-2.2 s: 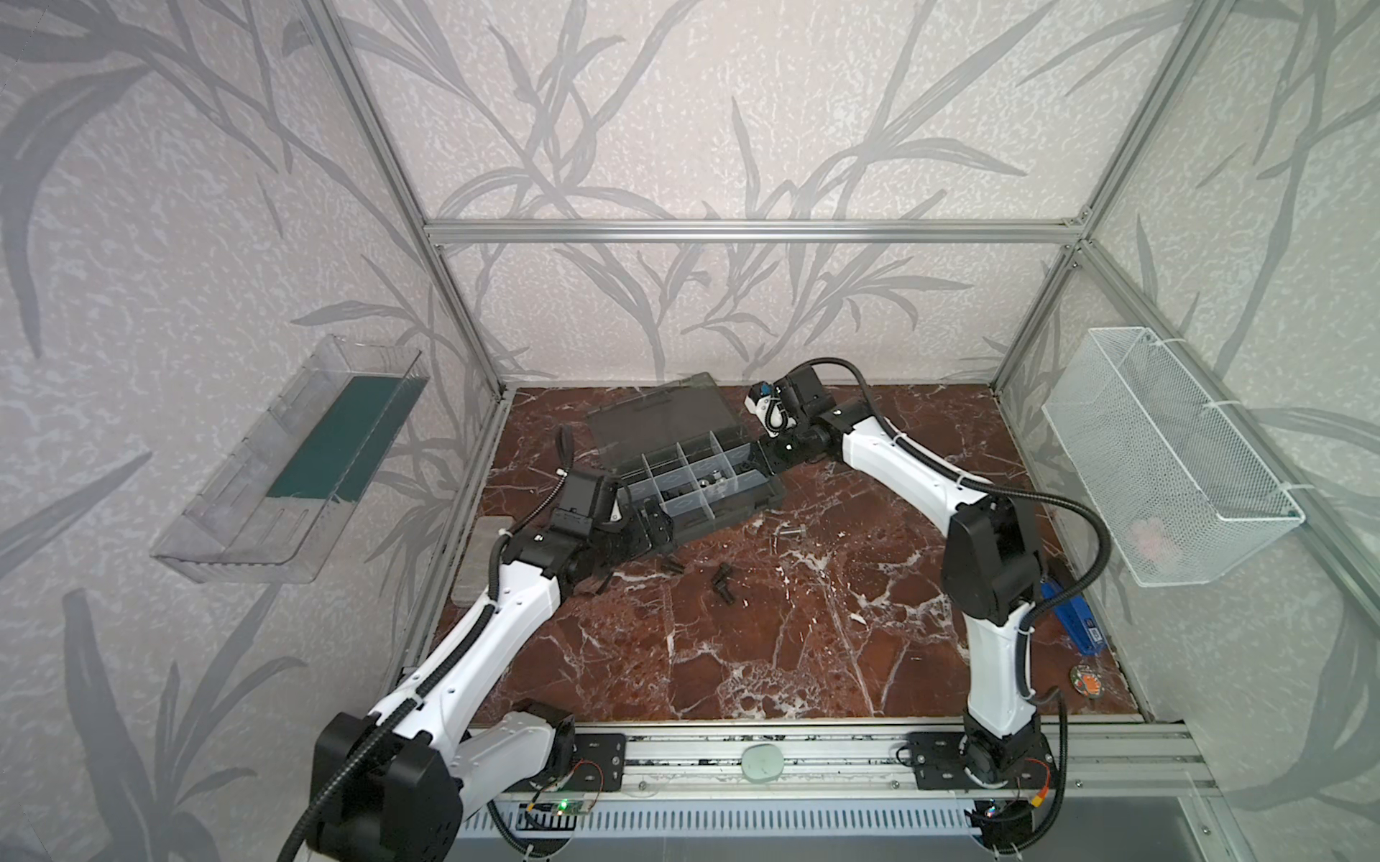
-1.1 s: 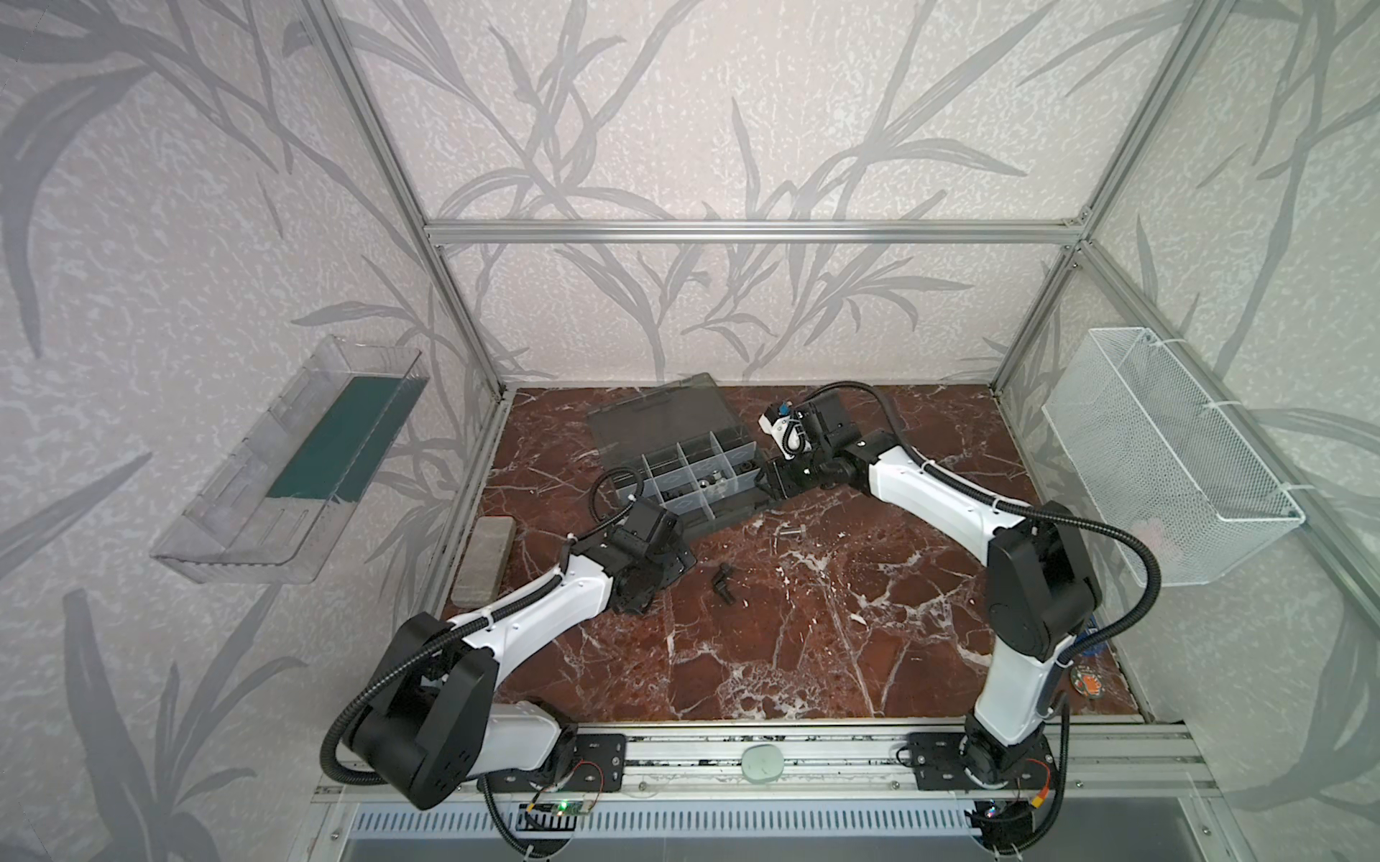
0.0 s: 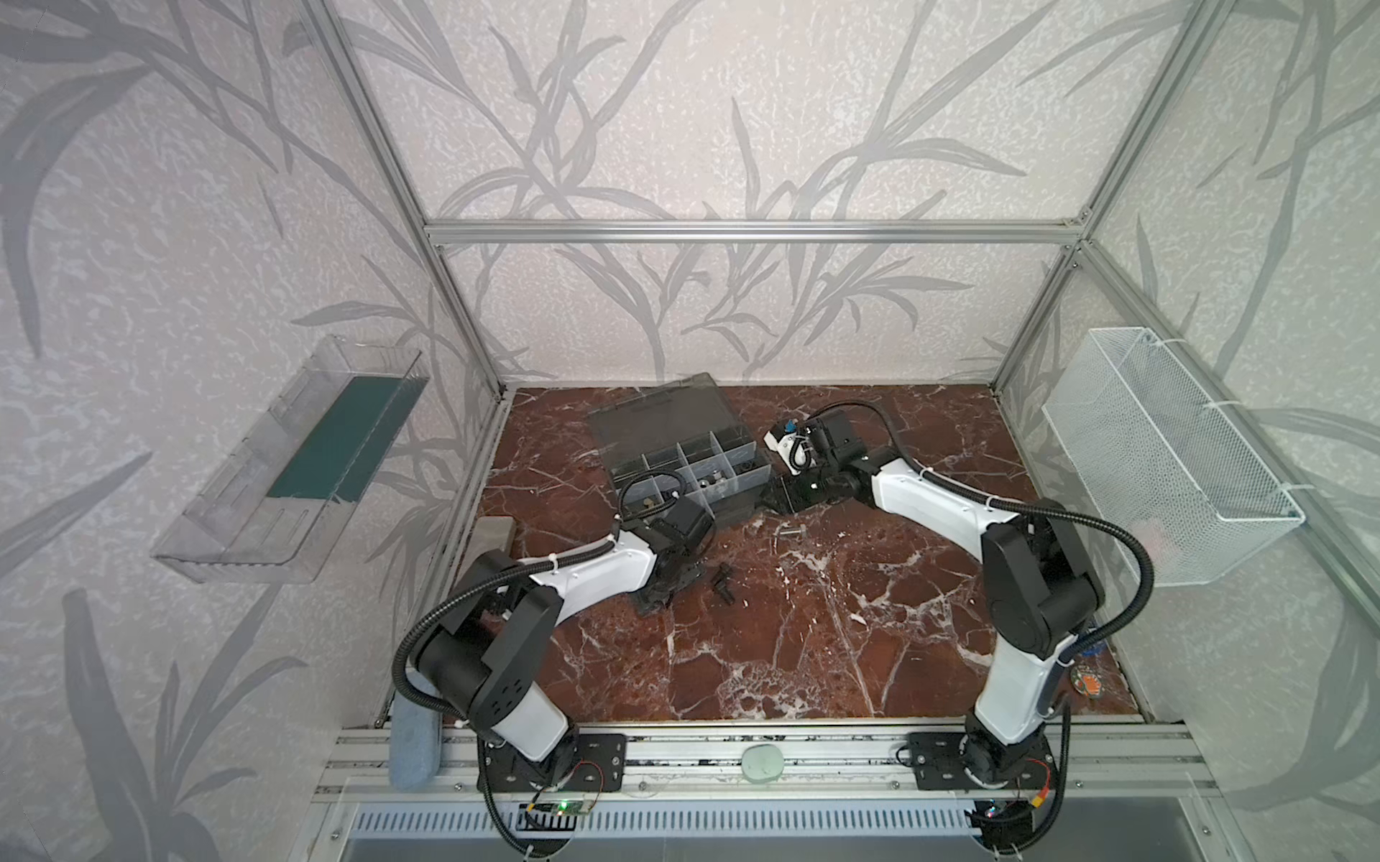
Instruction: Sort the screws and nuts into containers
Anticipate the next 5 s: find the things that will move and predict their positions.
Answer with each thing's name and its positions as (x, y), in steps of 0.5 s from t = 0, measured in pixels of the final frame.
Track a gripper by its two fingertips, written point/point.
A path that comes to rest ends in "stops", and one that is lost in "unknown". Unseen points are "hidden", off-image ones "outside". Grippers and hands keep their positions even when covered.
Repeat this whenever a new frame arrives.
robot's left gripper: (652, 595)/(688, 572) (653, 594)/(685, 573) (654, 592)/(679, 576) (653, 588)/(671, 578) (653, 583)/(670, 575) (665, 574)/(668, 573) (670, 585)/(673, 584) (667, 540)/(670, 539) (660, 523)/(663, 522) stops

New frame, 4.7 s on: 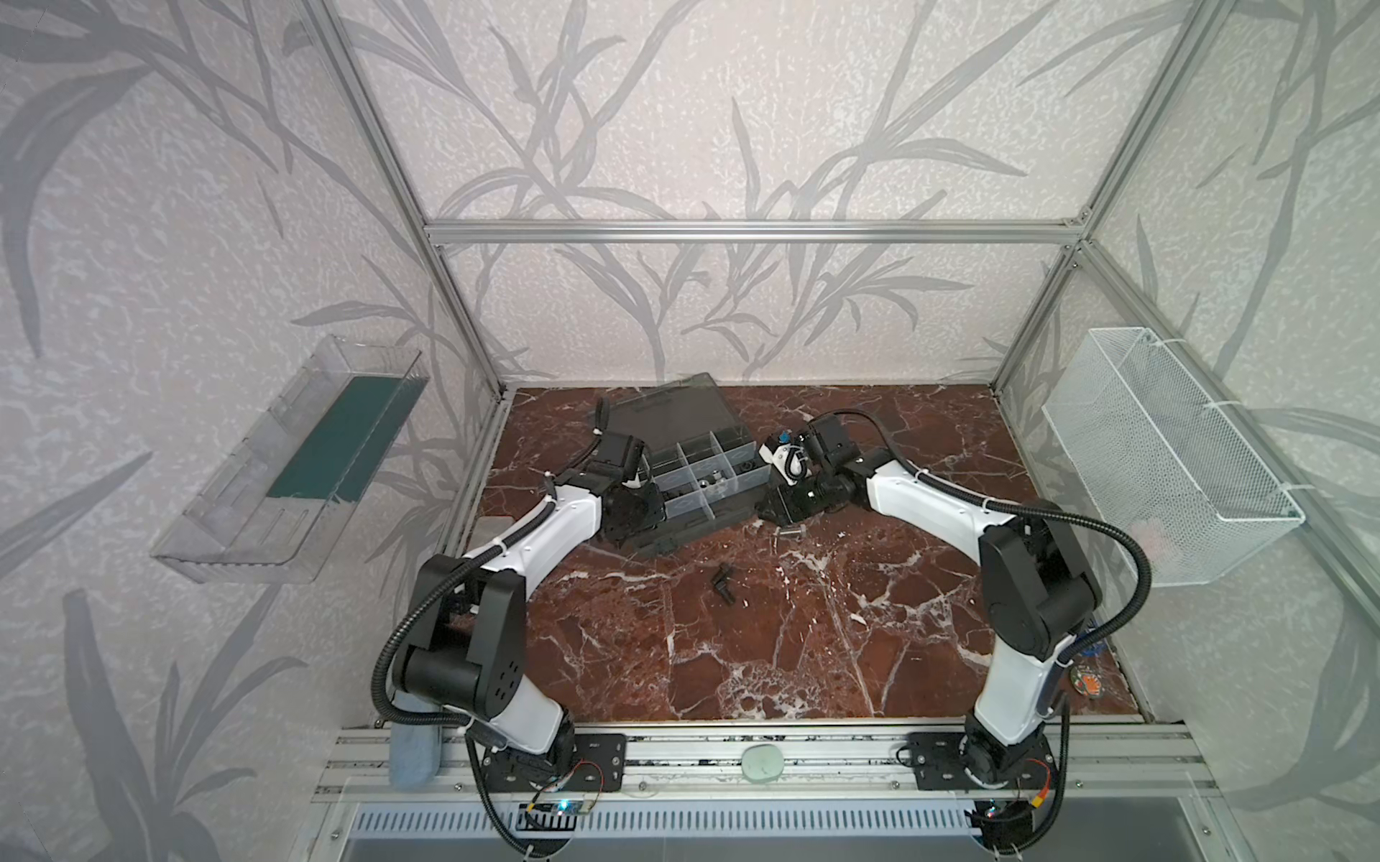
black bolt: (722, 590) (722, 590) (722, 590) (722, 590) hidden hidden (718, 586) hidden hidden hidden (679, 524)
robot's left gripper: (656, 520)/(659, 519) (649, 522)/(660, 518) (645, 515)/(663, 507) (622, 532)/(650, 516) (614, 539)/(650, 513) stops
robot's right gripper: (757, 515)/(773, 509) (754, 524)/(770, 517) (752, 539)/(768, 531) (720, 589)/(737, 577) (721, 606)/(738, 592) (725, 602)/(731, 597) (709, 588)/(713, 584) (682, 508)/(686, 504) (682, 514)/(686, 510) (679, 516)/(688, 508) (684, 519)/(696, 506)

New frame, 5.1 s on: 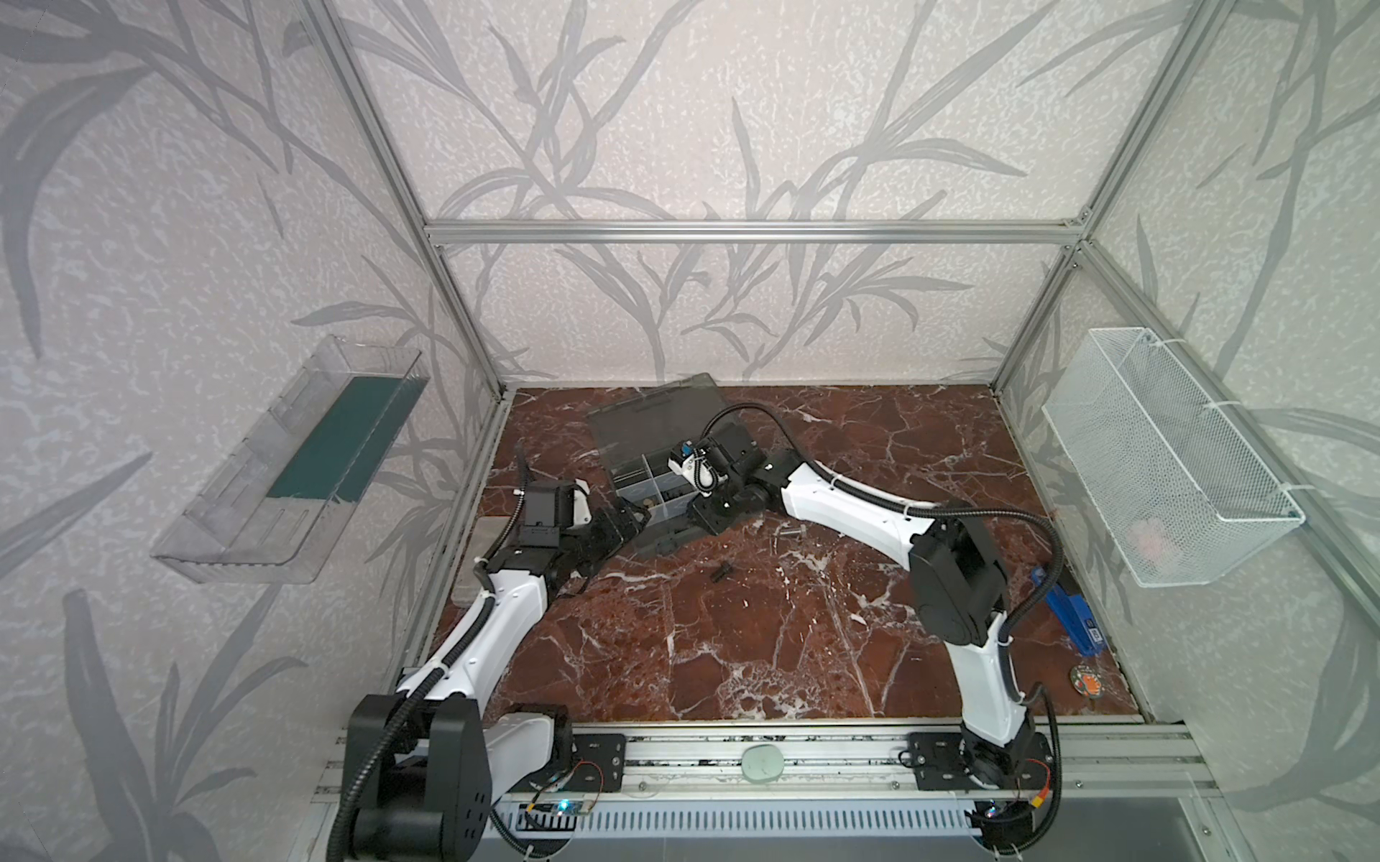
robot's right gripper: (688, 520)/(702, 506) (712, 556)/(730, 538) (711, 575)/(732, 553) (710, 581)/(732, 560) (709, 582)/(732, 562) (709, 585)/(730, 567) (710, 580)/(724, 568) (709, 577)/(724, 564) (683, 516)/(697, 503) stops

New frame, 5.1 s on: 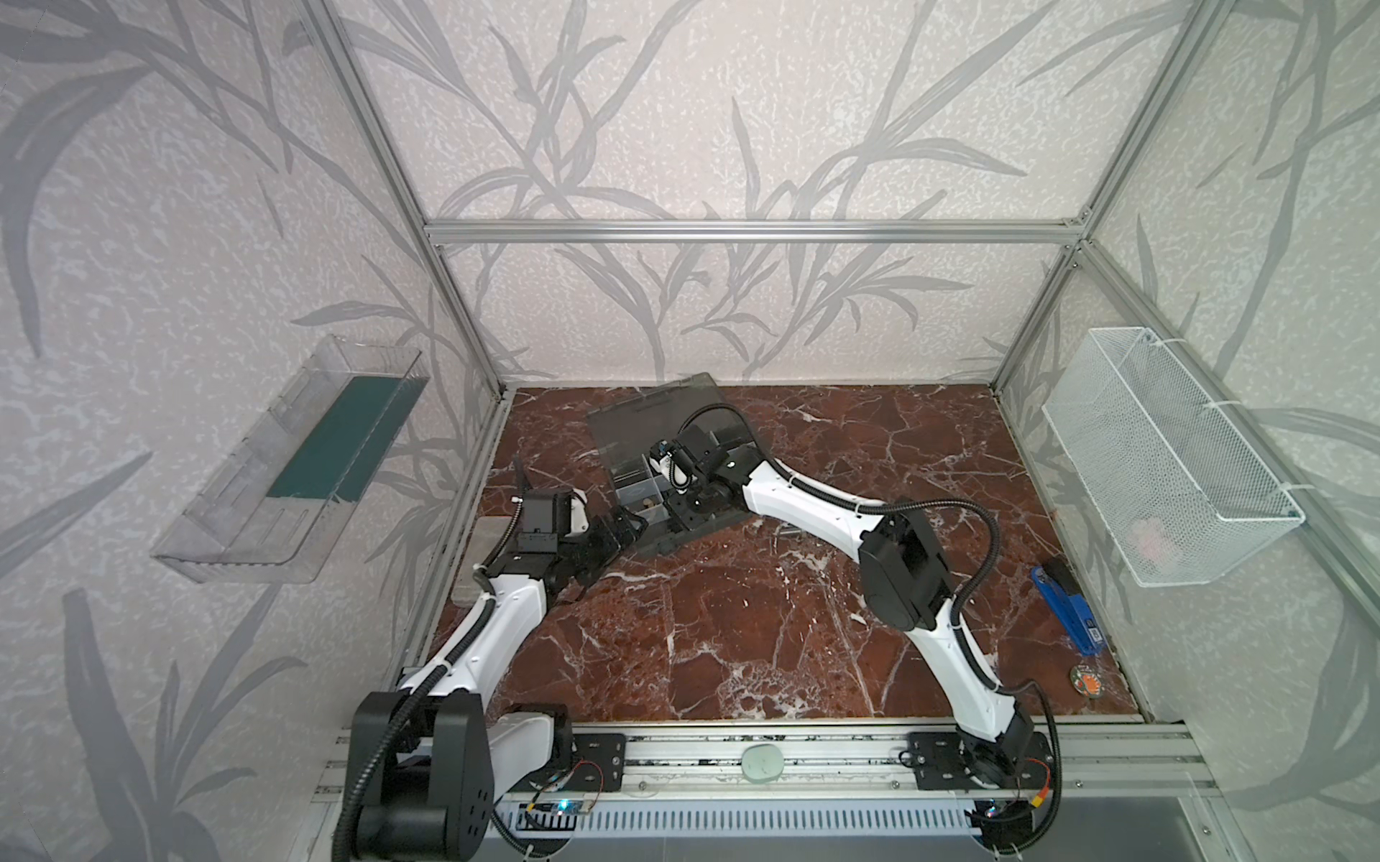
robot's right gripper: (671, 516)/(691, 499) (688, 513)/(712, 490) (767, 517)/(805, 498) (791, 530)/(817, 501) (787, 538)/(798, 505) (797, 544)/(805, 515) (795, 543)/(802, 514) (795, 547)/(802, 521) (793, 548)/(799, 526) stops

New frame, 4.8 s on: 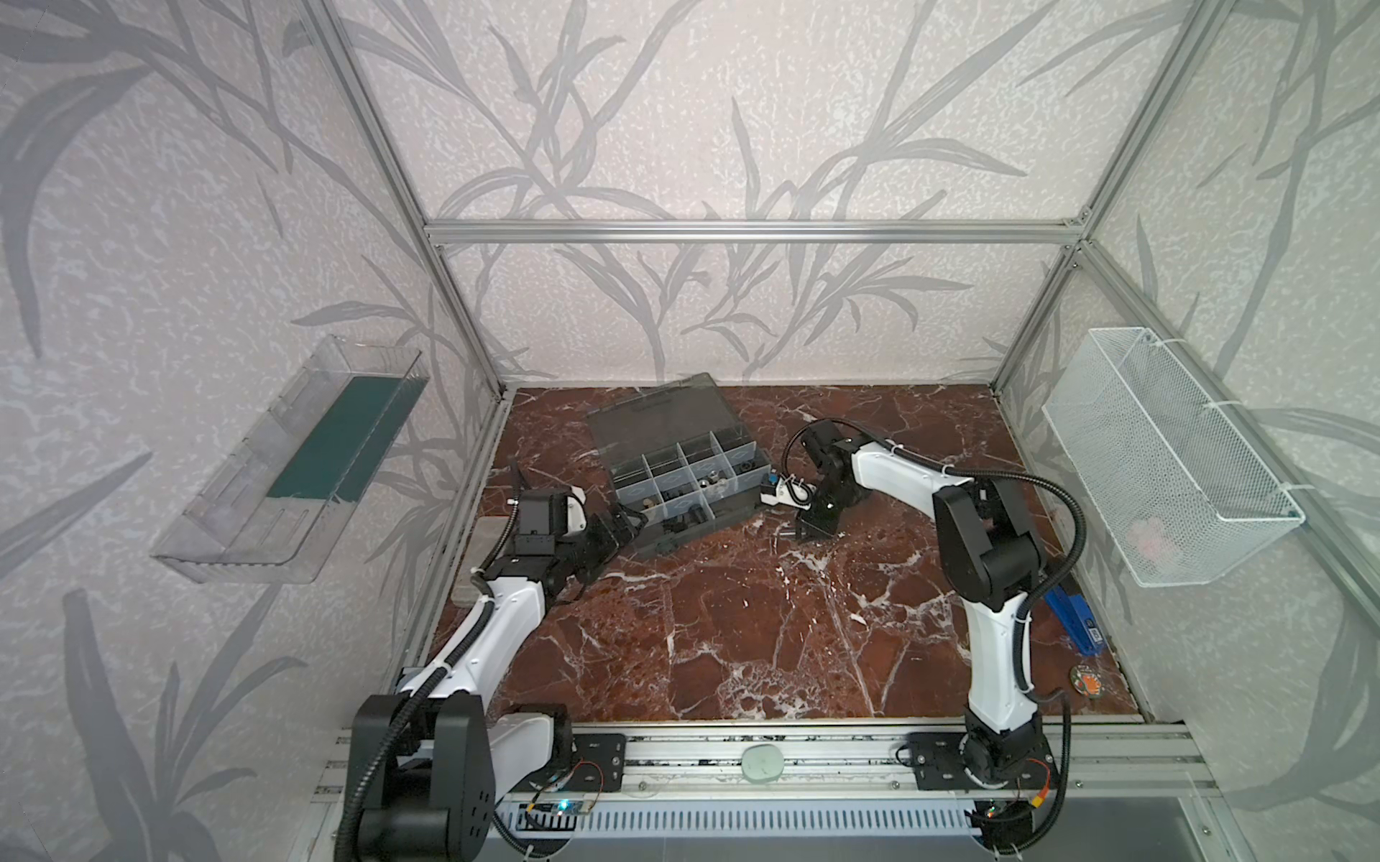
silver screw: (789, 532) (785, 518) (771, 486) (759, 483) (750, 490) stops
robot's left gripper: (618, 549)/(646, 518) (617, 549)/(645, 518) (617, 548)/(645, 517) (617, 547)/(645, 517) (617, 547)/(645, 517) (616, 547)/(645, 516) (609, 544)/(641, 514) (592, 525)/(629, 497) (566, 508)/(609, 484) (537, 519)/(589, 501) (529, 516)/(581, 501)
robot's right gripper: (798, 540)/(801, 531) (800, 524)/(803, 515) (770, 483)/(773, 473) (750, 487)/(754, 478) (747, 487)/(750, 478) (747, 493)/(753, 477) (766, 474)/(780, 450) (851, 476)/(880, 455) (877, 507)/(910, 495) (875, 504)/(910, 493) (882, 496)/(919, 489)

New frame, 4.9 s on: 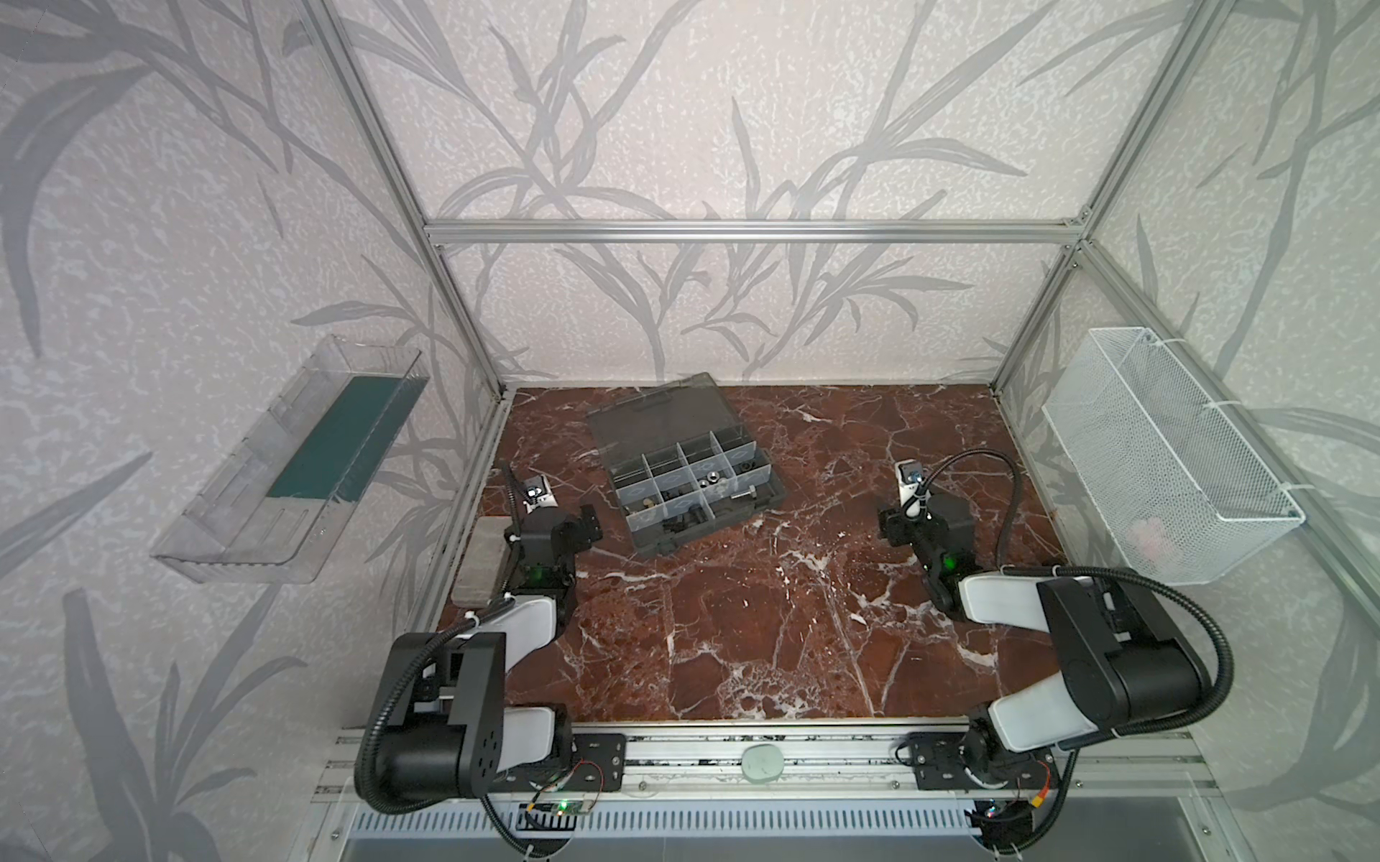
robot's left gripper: (530, 518)/(582, 503) (532, 511)/(584, 499) (542, 505)/(594, 497) (547, 502)/(599, 496) stops

